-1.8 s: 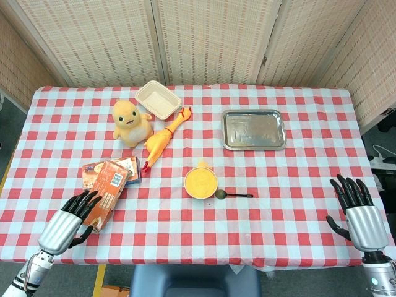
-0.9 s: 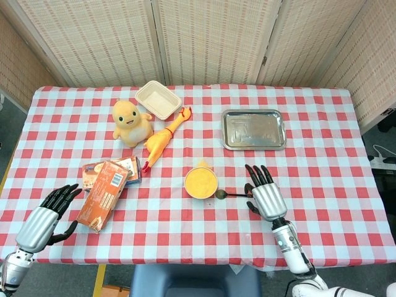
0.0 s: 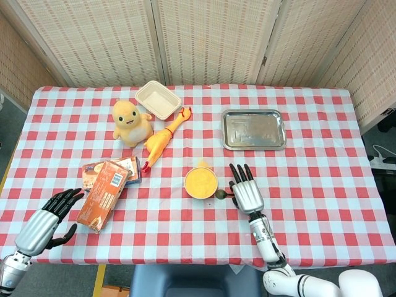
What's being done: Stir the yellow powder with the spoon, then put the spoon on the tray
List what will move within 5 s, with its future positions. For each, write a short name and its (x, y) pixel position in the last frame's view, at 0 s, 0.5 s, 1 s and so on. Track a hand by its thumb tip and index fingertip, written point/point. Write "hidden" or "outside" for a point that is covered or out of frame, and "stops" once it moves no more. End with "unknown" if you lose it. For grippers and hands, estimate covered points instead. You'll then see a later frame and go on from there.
dark spoon: (232, 195) (232, 195) (233, 196) (236, 194) (238, 189) (223, 183) (212, 179) stops
right hand: (233, 198)/(230, 164) (228, 196)/(226, 166) (228, 196)/(226, 165) (231, 195)/(228, 163) (233, 191)/(229, 158) (219, 185)/(214, 154) (206, 180)/(202, 151) (212, 174)/(211, 151) (225, 167)/(226, 150) stops

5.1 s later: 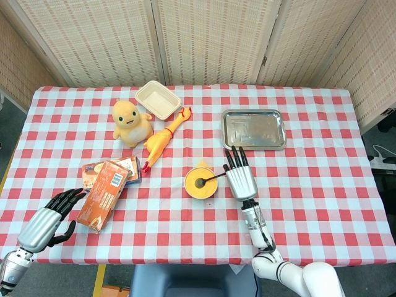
dark spoon: (212, 179) (212, 178) (212, 178) (212, 179) (214, 180) (214, 172) (211, 171) (215, 179) (213, 171) (210, 176) (214, 183)
right hand: (225, 165)/(226, 150) (224, 164)/(226, 148) (225, 163)/(227, 148) (224, 163)/(226, 148) (226, 162)/(229, 149) (226, 154)/(229, 143) (225, 158)/(227, 143) (228, 167)/(231, 150) (227, 158)/(230, 142) (222, 166)/(224, 148) (226, 172)/(227, 153)

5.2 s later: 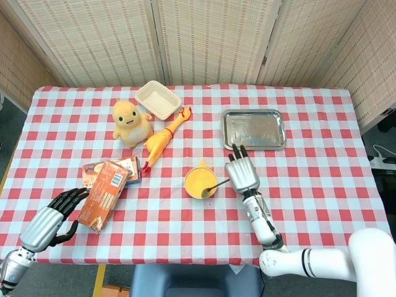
dark spoon: (217, 186) (215, 185) (210, 175) (221, 182) (222, 184) (214, 179) (211, 174) (208, 173) (212, 180) (213, 176) (217, 162)
right hand: (229, 173)/(230, 155) (226, 173)/(228, 154) (221, 162)/(222, 144) (233, 169)/(235, 151) (232, 171)/(234, 153) (224, 166)/(226, 147) (224, 162)/(226, 144) (219, 162)/(221, 144) (221, 169)/(223, 150) (225, 162)/(227, 146) (232, 146)/(236, 134)

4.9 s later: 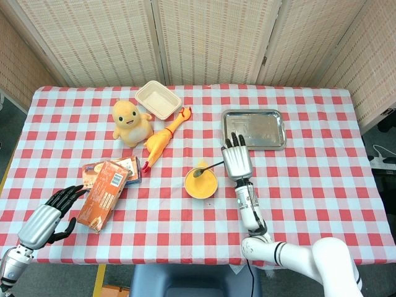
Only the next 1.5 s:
dark spoon: (210, 168) (247, 139) (250, 136) (243, 133)
right hand: (223, 150)/(227, 139) (265, 132)/(271, 115) (268, 132)/(275, 114) (269, 137)/(275, 100)

